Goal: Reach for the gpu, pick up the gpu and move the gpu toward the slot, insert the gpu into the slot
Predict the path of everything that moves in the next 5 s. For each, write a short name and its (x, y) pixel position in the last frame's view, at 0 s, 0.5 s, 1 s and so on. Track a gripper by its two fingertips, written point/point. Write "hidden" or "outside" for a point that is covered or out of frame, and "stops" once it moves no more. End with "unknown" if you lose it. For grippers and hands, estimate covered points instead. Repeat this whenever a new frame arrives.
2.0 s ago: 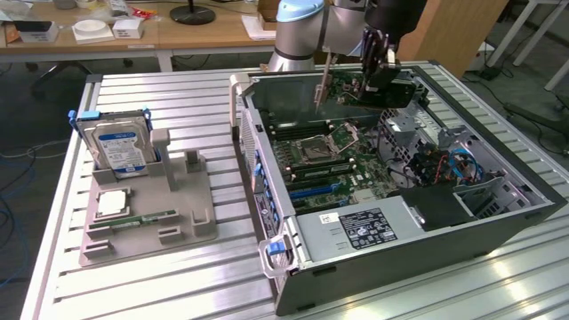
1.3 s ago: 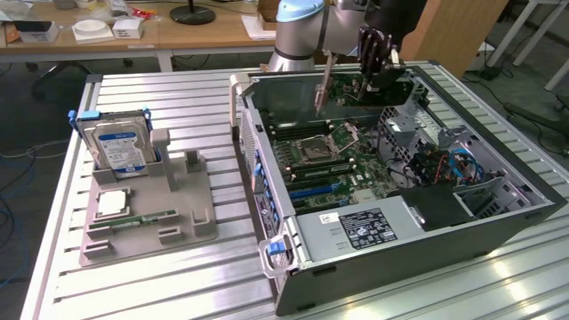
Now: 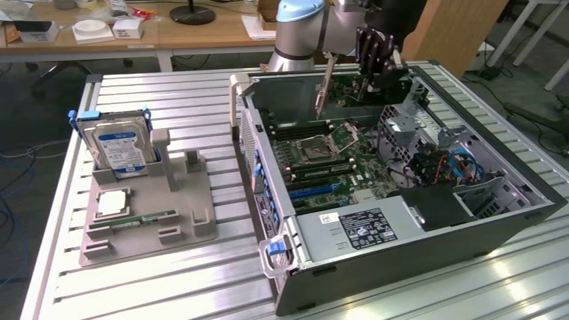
graphics card: (365, 88) (364, 89) (363, 90) (359, 96) (355, 101) (352, 104) (351, 107) (350, 110) (346, 115) (344, 119) (341, 123)
gripper: (360, 94)/(364, 101) (360, 95)/(364, 102) (359, 98)/(364, 104) (356, 101)/(360, 108) (350, 105)/(354, 112) (347, 108)/(351, 115) (348, 112)/(352, 119) (347, 114)/(352, 122) (343, 117)/(348, 124) (341, 122)/(345, 129) (339, 126)/(343, 133)

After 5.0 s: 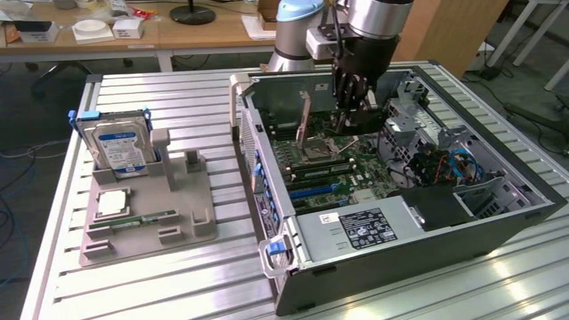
graphics card: (341, 123) (340, 126) (340, 129) (339, 133) (334, 138) (332, 143) (331, 148) (330, 153) (327, 157) (324, 160) (322, 164)
gripper: (339, 126)/(343, 133) (337, 129)/(342, 136) (338, 132)/(342, 140) (337, 137)/(341, 145) (330, 142)/(334, 149) (330, 147)/(334, 155) (329, 152)/(333, 160) (325, 156)/(329, 163) (325, 160)/(329, 168) (320, 163)/(324, 171) (318, 167)/(322, 175)

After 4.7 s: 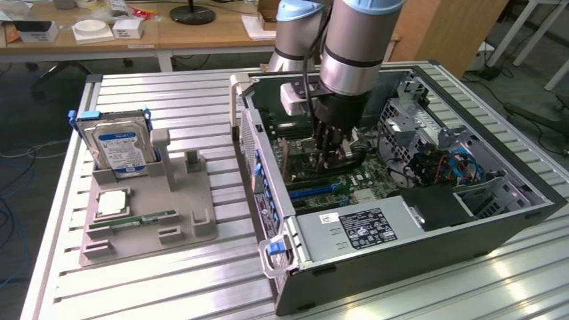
graphics card: (323, 162) (321, 165) (319, 169) (317, 172) (315, 173) (313, 175) stops
gripper: (319, 165)/(323, 173) (318, 168)/(322, 176) (316, 171)/(320, 179) (314, 174)/(318, 182) (313, 176)/(316, 184) (311, 177)/(314, 185) stops

